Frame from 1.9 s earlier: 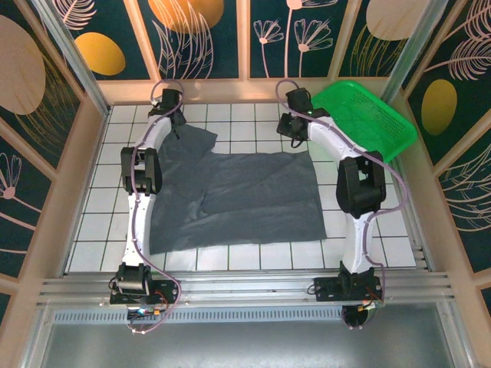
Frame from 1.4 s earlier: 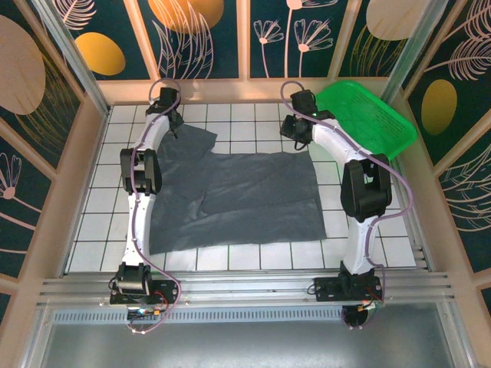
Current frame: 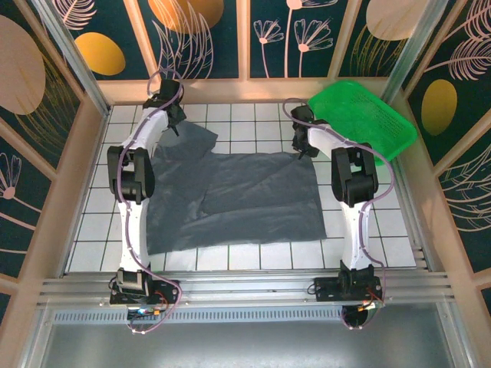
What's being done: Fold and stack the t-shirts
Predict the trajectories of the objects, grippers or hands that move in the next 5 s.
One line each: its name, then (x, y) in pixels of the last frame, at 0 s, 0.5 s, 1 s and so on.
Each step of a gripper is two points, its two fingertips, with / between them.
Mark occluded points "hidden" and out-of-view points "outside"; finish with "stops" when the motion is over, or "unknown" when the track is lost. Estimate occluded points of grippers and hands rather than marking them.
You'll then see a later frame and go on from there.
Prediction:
dark grey t-shirt: (224, 195) (223, 195) (223, 195) (223, 195) (224, 200) (224, 210) (224, 213) stops
robot's left gripper: (169, 120)/(169, 120) (164, 118)/(164, 118) (164, 118)/(164, 118) (169, 123)/(169, 123) (157, 143)/(157, 143) (133, 178)/(133, 178) (127, 210)/(127, 210) (130, 225)/(130, 225) (130, 226)/(130, 226) (129, 228)/(129, 228) (133, 224)/(133, 224)
robot's right gripper: (304, 147)/(312, 150) (304, 149)/(313, 152) (304, 150)/(311, 153) (307, 152)/(307, 152) (308, 150)/(308, 151) (314, 170)/(314, 170) (318, 182)/(318, 182) (318, 191)/(319, 191) (319, 194)/(319, 194) (320, 198)/(321, 198) (319, 198)/(323, 199)

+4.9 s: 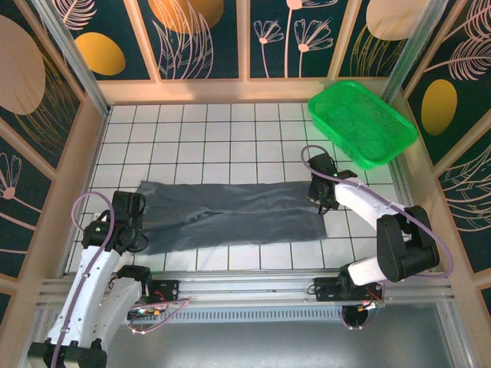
dark grey t-shirt: (224, 215) (224, 215) (224, 215) (224, 214) (225, 209) (220, 193) (216, 183) stops
robot's left gripper: (131, 227)/(131, 227) (139, 220)/(139, 220) (146, 232)/(150, 225) (138, 195)/(146, 180) (143, 188)/(146, 183) (134, 168)/(134, 168) (136, 149)/(144, 141) (172, 175)/(181, 169) (177, 176)/(179, 175) (183, 180)/(183, 180) (196, 197)/(196, 197)
robot's right gripper: (319, 198)/(323, 199) (313, 192)/(318, 194) (310, 189)/(314, 191) (308, 187)/(312, 189) (308, 181)/(312, 183) (299, 157)/(303, 159) (290, 146)/(300, 149) (262, 154)/(271, 158) stops

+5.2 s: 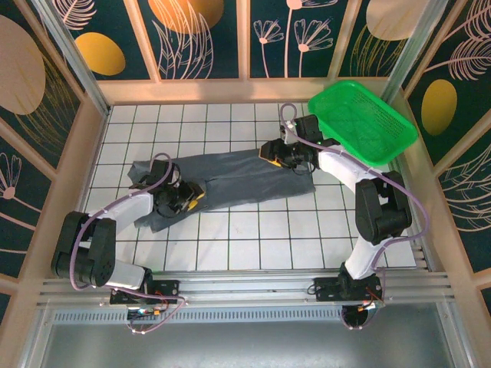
dark grey t-shirt: (216, 185) (216, 185) (216, 185) (216, 185) (216, 185) (216, 185) (216, 184) (216, 183) (216, 183) (224, 180) (237, 176)
robot's left gripper: (196, 201)/(202, 194) (155, 197)/(164, 188) (141, 207)/(151, 199) (146, 207)/(152, 202) (147, 206)/(152, 201) (148, 202)/(152, 199) (147, 199)/(147, 199) (139, 186)/(139, 186) (132, 191)/(142, 184) (162, 188)/(165, 184) (178, 174)/(181, 168)
robot's right gripper: (260, 155)/(269, 159) (238, 167)/(246, 169) (228, 173)/(235, 174) (227, 173)/(234, 174) (227, 172)/(234, 173) (227, 172)/(234, 173) (227, 172)/(234, 173) (231, 171)/(239, 172) (248, 166)/(256, 168) (287, 154)/(289, 155) (296, 167)/(298, 168)

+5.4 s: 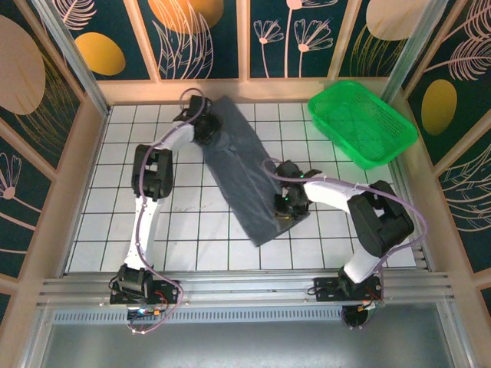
dark grey t-shirt: (247, 172) (249, 175) (249, 175) (249, 175) (249, 175) (248, 177) (248, 173) (248, 156) stops
robot's left gripper: (213, 131)/(218, 126) (235, 128)/(244, 119) (215, 204)/(228, 198) (207, 241)/(221, 235) (218, 242)/(226, 238) (232, 251)/(232, 251) (232, 220)/(232, 220) (229, 170)/(229, 170) (221, 163)/(231, 153) (215, 195)/(225, 184) (218, 208)/(227, 198)
robot's right gripper: (280, 215)/(284, 216) (253, 220)/(264, 222) (278, 237)/(292, 239) (277, 245)/(286, 246) (276, 244)/(277, 244) (280, 246)/(280, 246) (279, 220)/(279, 220) (276, 162)/(276, 162) (271, 148)/(281, 152) (281, 171)/(295, 177) (278, 193)/(290, 199)

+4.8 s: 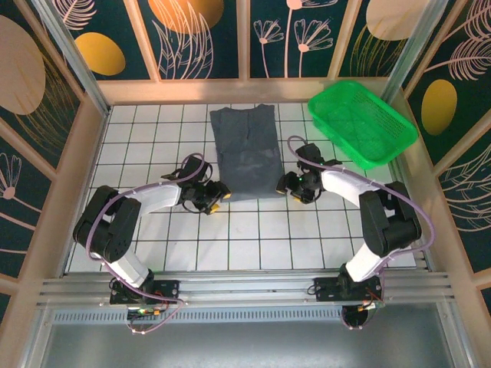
dark grey t-shirt: (248, 153) (248, 153) (244, 162) (240, 169) (238, 157) (238, 151) (239, 150) (239, 150) (229, 145) (160, 131) (154, 132)
robot's left gripper: (219, 206)/(228, 196) (225, 198)/(231, 192) (222, 206)/(222, 206) (218, 201)/(218, 201) (212, 153)/(212, 153) (203, 139)/(212, 127) (238, 182)/(245, 169) (252, 177)/(253, 162) (244, 163)/(244, 163) (173, 149)/(173, 149) (158, 155)/(160, 140)
robot's right gripper: (280, 190)/(294, 197) (277, 190)/(283, 194) (278, 194)/(278, 194) (275, 195)/(275, 195) (265, 142)/(265, 142) (258, 115)/(269, 125) (279, 149)/(289, 157) (286, 155)/(296, 164) (300, 156)/(309, 164) (297, 162)/(306, 169) (286, 153)/(295, 161)

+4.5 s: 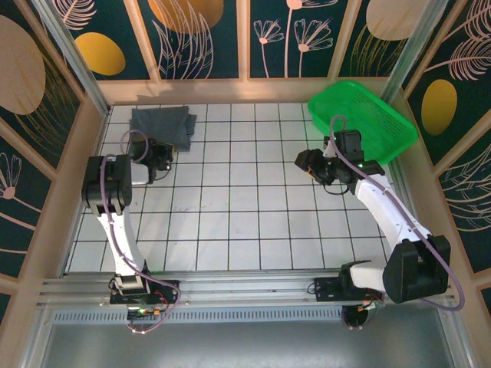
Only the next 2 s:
dark grey t-shirt: (160, 131) (154, 132) stops
robot's left gripper: (173, 149)/(173, 149) (158, 155)/(160, 140) (144, 140)/(159, 120) (124, 187)/(149, 175) (125, 175)/(152, 167)
robot's right gripper: (296, 162)/(306, 170) (286, 153)/(295, 161) (315, 131)/(333, 144) (340, 178)/(367, 186) (334, 171)/(360, 176)

